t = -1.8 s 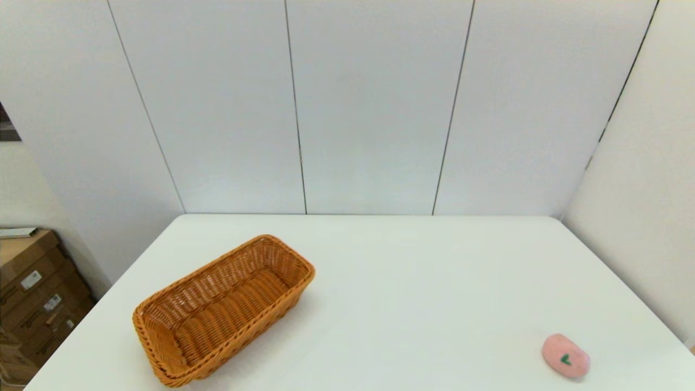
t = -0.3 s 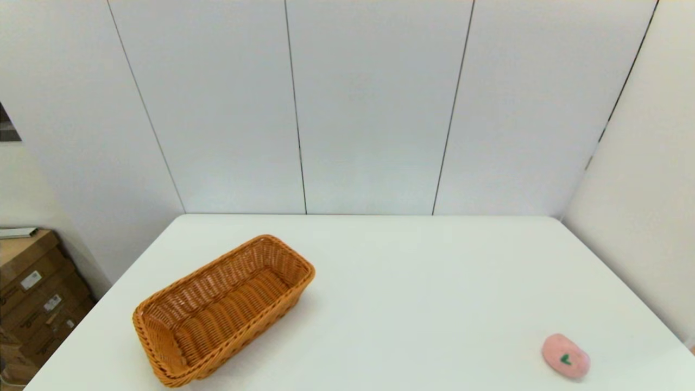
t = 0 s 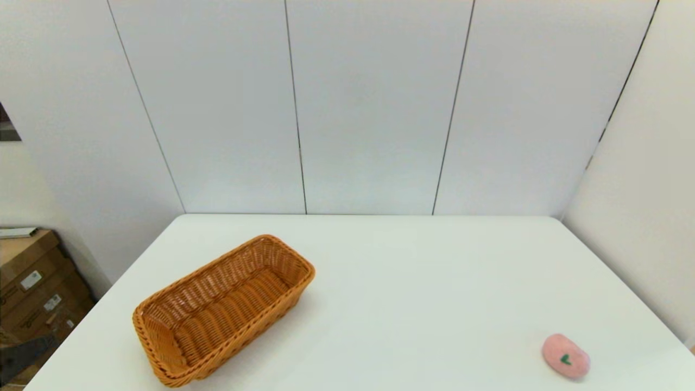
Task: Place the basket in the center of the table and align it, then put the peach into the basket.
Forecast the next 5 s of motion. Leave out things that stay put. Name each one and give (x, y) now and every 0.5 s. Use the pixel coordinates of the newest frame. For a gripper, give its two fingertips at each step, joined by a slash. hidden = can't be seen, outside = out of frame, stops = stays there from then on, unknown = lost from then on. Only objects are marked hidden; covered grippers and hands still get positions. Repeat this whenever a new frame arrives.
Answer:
brown wicker basket: (224, 310) (224, 310) (224, 310) (224, 310) (224, 310) (228, 307) (250, 297) (281, 289) (333, 296) (354, 315) (372, 323)
robot's left gripper: outside/(49, 345) outside/(128, 340) (106, 387)/(170, 336) (130, 388)/(187, 337) (142, 382)/(194, 333) (158, 366)/(182, 343) (168, 341)/(175, 335) (212, 314)/(219, 309) (264, 308)/(270, 305) (281, 320)/(287, 318) (299, 323)/(305, 321)

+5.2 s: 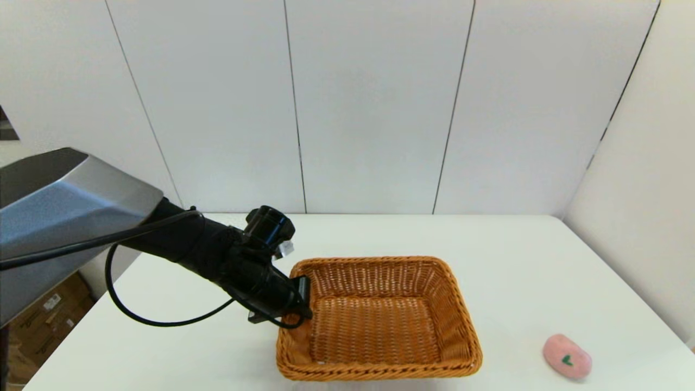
robot's left gripper: (304, 320)/(310, 319) (301, 322)/(307, 320) (301, 324)/(307, 322) (301, 324)/(307, 322) (287, 326)/(314, 319) (277, 295)/(316, 284) (229, 260)/(282, 249) (133, 238)/(205, 241) (40, 267)/(115, 289) outside/(30, 346) outside

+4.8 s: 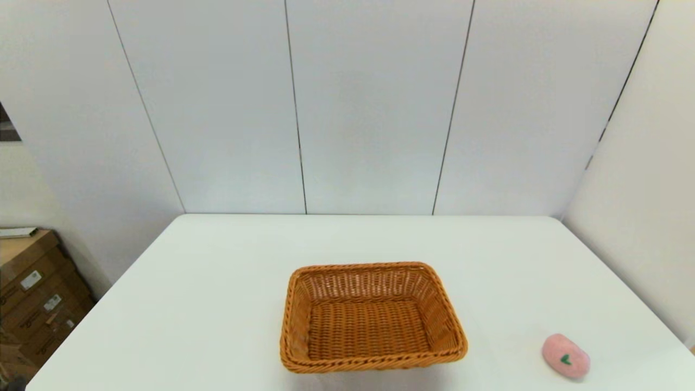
pink peach: (566, 356) (566, 356) (566, 356) (566, 356) (566, 356) (566, 356) (566, 356) (566, 356) (565, 354) (561, 326) (502, 297)
robot's left gripper: outside/(18, 386) outside outside outside stops
robot's right gripper: outside outside outside outside (693, 389)/outside (611, 378)/(676, 362) (553, 365)/(608, 354) (542, 361)/(594, 355) (556, 359)/(581, 356) (565, 340)/(568, 340) (509, 276)/(511, 276)

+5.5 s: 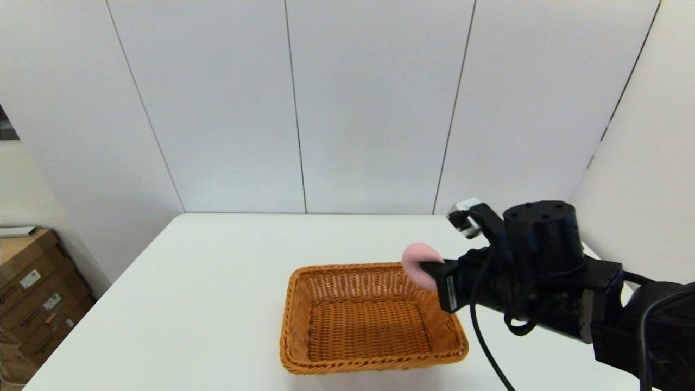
pink peach: (425, 266) (388, 291) (371, 315) (369, 322) (366, 329) (364, 335) stops
robot's right gripper: (426, 265)/(428, 264) (387, 288)/(389, 287) (366, 306)/(387, 292) (383, 280)/(419, 263) (474, 228)/(522, 220) (562, 216)/(634, 205) (656, 245)/outside outside outside outside outside

